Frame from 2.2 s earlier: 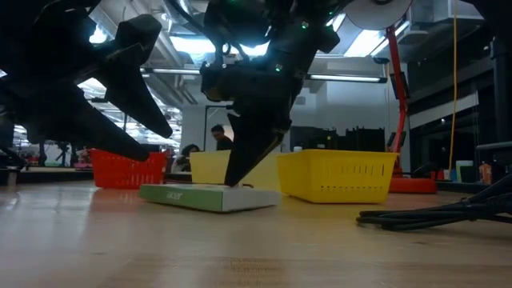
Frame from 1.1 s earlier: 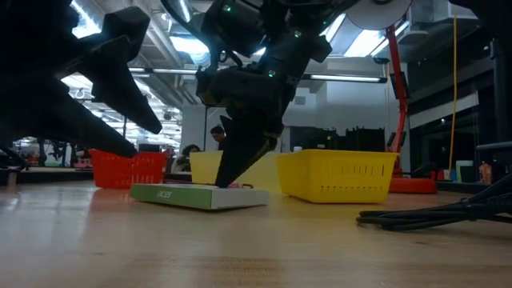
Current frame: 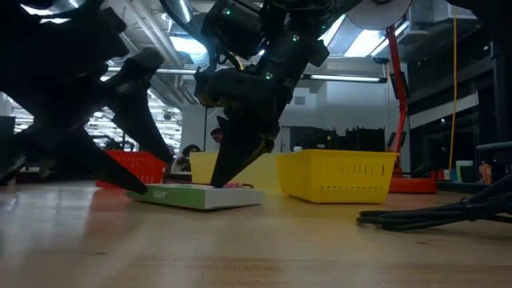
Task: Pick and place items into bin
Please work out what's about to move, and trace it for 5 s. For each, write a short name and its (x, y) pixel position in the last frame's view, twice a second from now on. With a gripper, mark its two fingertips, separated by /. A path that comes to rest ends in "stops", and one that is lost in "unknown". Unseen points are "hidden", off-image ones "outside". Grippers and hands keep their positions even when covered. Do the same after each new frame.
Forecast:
green and white Acer box: (194, 196) (206, 188) (213, 180) (205, 166) (198, 120) (196, 94) (195, 74) (228, 45) (274, 22) (281, 20) (303, 9)
robot's left gripper: (169, 161)/(147, 188) (173, 183)/(152, 207) (190, 162)/(180, 178) (190, 160)/(183, 173) (184, 121)/(181, 127) (171, 98)/(168, 104) (177, 80)/(175, 87) (208, 62)/(206, 69) (254, 23)/(252, 31) (264, 15)/(262, 23) (279, 5)/(278, 13)
robot's right gripper: (222, 199)/(222, 199) (222, 199)/(222, 199) (219, 198)/(219, 198) (225, 204)/(225, 204) (218, 175)/(218, 175) (225, 124)/(225, 124) (257, 105)/(257, 105) (299, 74)/(299, 74) (329, 32)/(328, 36) (325, 11)/(320, 38) (325, 9)/(320, 45)

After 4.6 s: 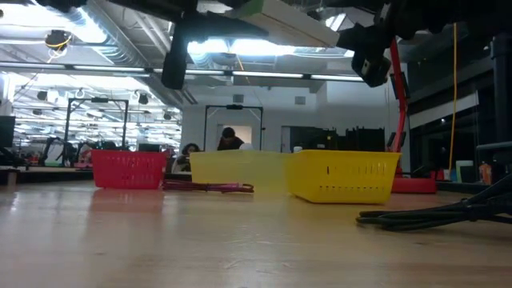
green and white Acer box: (282, 21) (308, 6) (306, 6) (304, 5) (304, 12) (312, 50) (323, 88) (336, 125) (336, 144) (334, 153) (336, 158)
robot's left gripper: (267, 17)/(265, 25) (282, 0)/(280, 9) (292, 15)/(290, 23) outside/(276, 25) outside (178, 0)/(178, 0) (152, 8)/(152, 8) (158, 17)/(158, 17) stops
robot's right gripper: (326, 8)/(320, 39) (322, 12)/(317, 46) (319, 20)/(317, 34) (315, 22)/(314, 26) (318, 21)/(317, 25) (321, 42)/(321, 46) (338, 88)/(339, 91) (350, 121)/(352, 123) (347, 143)/(350, 145) (337, 144)/(344, 151) (338, 146)/(346, 154)

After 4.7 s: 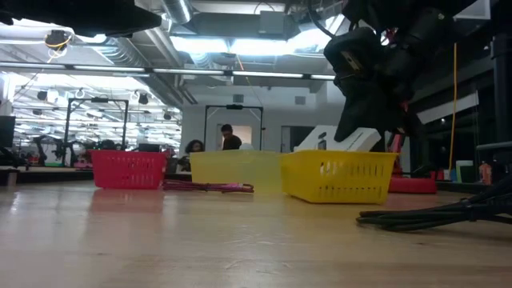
green and white Acer box: (335, 154) (337, 161) (338, 167) (339, 174) (339, 181) hidden hidden hidden hidden hidden hidden
robot's left gripper: (159, 21)/(158, 21) (159, 21)/(158, 21) (159, 21)/(158, 21) (158, 22)/(158, 22) (158, 24)/(158, 24) (149, 34)/(149, 34) (171, 54)/(171, 53) (203, 105)/(203, 105) (209, 139)/(209, 139) (212, 142)/(208, 144) (210, 157)/(208, 160)
robot's right gripper: (340, 146)/(346, 152) (336, 145)/(346, 155) (335, 155)/(348, 165) (333, 153)/(344, 161) (333, 134)/(341, 138) (332, 94)/(332, 95) (323, 60)/(323, 60) (326, 88)/(326, 88) (327, 91)/(327, 91) (328, 93)/(328, 93) (325, 98)/(325, 98)

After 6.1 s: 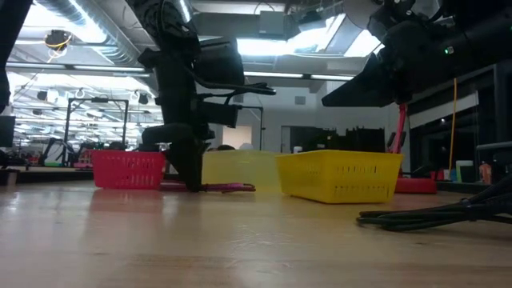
bundled red cable: (208, 186) (213, 170) (221, 119) (225, 72) (225, 63) (225, 67) (228, 78) (241, 104) (254, 129) (257, 139) hidden
robot's left gripper: (194, 191)/(192, 192) (191, 188)/(191, 188) (210, 122)/(210, 122) (222, 78)/(222, 78) (227, 72)/(227, 72) (226, 78)/(226, 78) (229, 83)/(229, 83) (245, 100)/(246, 100) (252, 128)/(252, 128) (254, 143)/(254, 143) (253, 142)/(255, 143)
robot's right gripper: (323, 105)/(323, 105) (323, 106)/(323, 106) (324, 108)/(324, 108) (324, 110)/(324, 110) (322, 111)/(322, 111) (317, 115)/(317, 115) (314, 119)/(314, 119) (304, 101)/(304, 101) (303, 98)/(303, 98) (304, 102)/(304, 103) (305, 104)/(305, 104)

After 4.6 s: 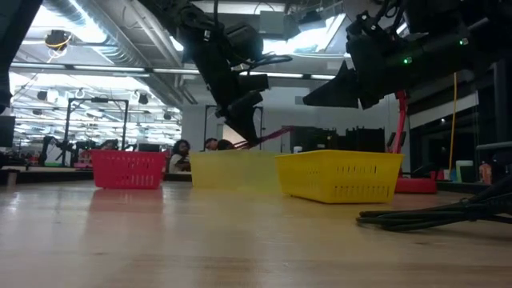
robot's left gripper: (253, 143)/(254, 143) (254, 136)/(256, 137) (238, 95)/(238, 95) (194, 61)/(194, 61) (153, 54)/(152, 54) (71, 49)/(70, 49) outside outside outside outside outside

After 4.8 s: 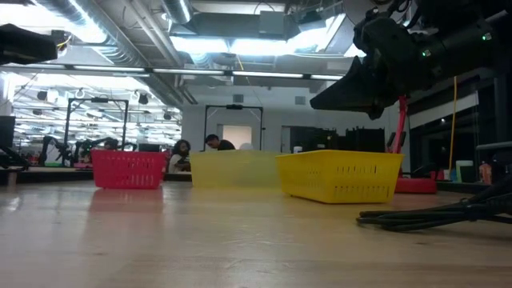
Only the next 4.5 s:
green container with pale rim: hidden hidden hidden hidden hidden (26, 25) (91, 29) (127, 30) (143, 36) (166, 58)
robot's left gripper: outside outside outside outside outside (38, 21)/outside (126, 18)/(93, 4) (147, 33)/(121, 22) (160, 40)/(141, 29) (179, 59)/(176, 52)
robot's right gripper: (312, 107)/(312, 108) (312, 107)/(312, 108) (312, 108)/(312, 108) (312, 108)/(312, 108) (312, 107)/(312, 108) (312, 107)/(312, 108) (311, 105)/(311, 105) (311, 120)/(311, 120) (311, 116)/(311, 116) (314, 92)/(314, 93)

